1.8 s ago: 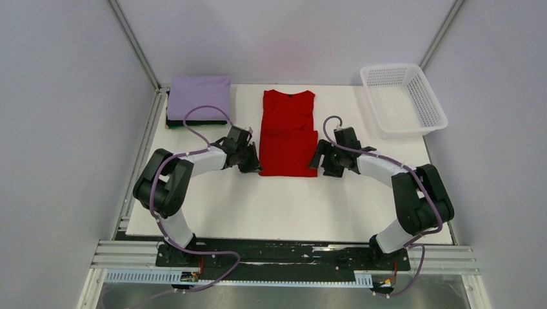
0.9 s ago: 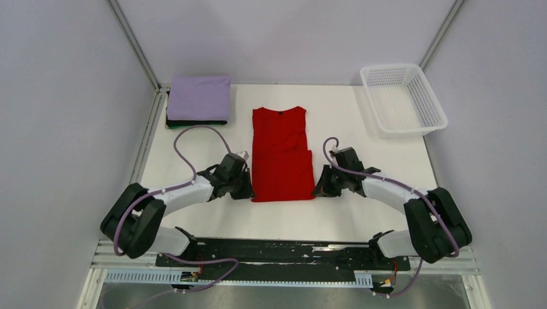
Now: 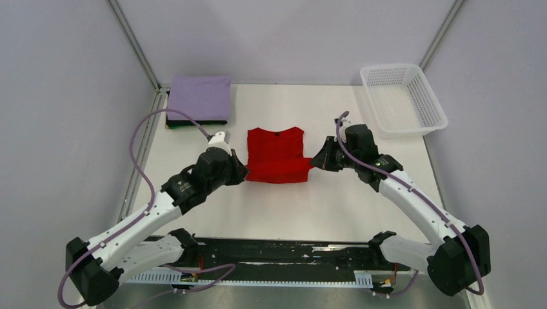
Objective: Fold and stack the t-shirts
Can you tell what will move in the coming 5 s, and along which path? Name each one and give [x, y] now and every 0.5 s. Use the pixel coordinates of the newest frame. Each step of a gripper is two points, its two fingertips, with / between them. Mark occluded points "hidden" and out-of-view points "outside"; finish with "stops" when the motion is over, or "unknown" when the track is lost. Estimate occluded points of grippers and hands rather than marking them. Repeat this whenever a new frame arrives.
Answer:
red t-shirt: [277, 156] [276, 151] [275, 148] [274, 147] [273, 147] [273, 147] [274, 152] [276, 169] [279, 179] stops
robot's left gripper: [248, 169]/[248, 169] [245, 135]/[245, 135] [246, 128]/[246, 128] [234, 126]/[253, 119] [247, 133]/[264, 128] [254, 128]/[271, 122] [253, 127]/[270, 121] [251, 157]/[269, 152] [240, 162]/[260, 157] [243, 186]/[263, 182] [258, 182]/[265, 182]
robot's right gripper: [311, 162]/[311, 162] [310, 134]/[311, 134] [307, 127]/[307, 128] [301, 115]/[317, 123] [290, 128]/[305, 134] [283, 121]/[297, 127] [284, 118]/[297, 126] [287, 142]/[301, 150] [312, 139]/[330, 147] [338, 150]/[357, 163] [338, 152]/[358, 164]

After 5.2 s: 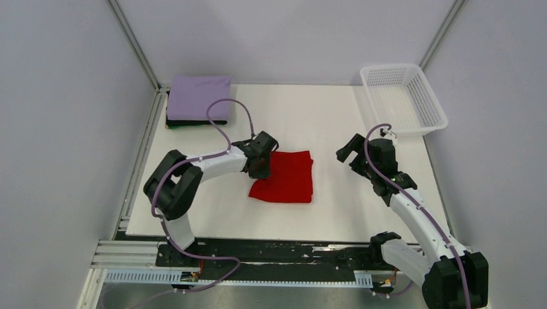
red t-shirt: [284, 177] [270, 150] [256, 124] [225, 98] [223, 91] [221, 77] [209, 83] [204, 90] [203, 95] [203, 95] [195, 96]
robot's left gripper: [264, 177]/[264, 177] [250, 144]/[250, 144] [233, 106]/[233, 106] [219, 88]/[219, 88] [218, 78]/[218, 78] [216, 67]/[216, 67] [201, 69]/[201, 69] [182, 90]/[182, 90] [168, 90]/[189, 91] [176, 87]/[198, 83] [172, 108]/[190, 99]

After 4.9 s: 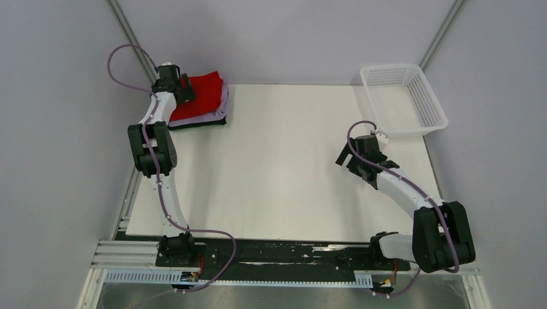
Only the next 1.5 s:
robot's left gripper: [171, 105]/[190, 97] [172, 107]/[190, 98] [174, 82]/[196, 74] [219, 138]/[242, 136]

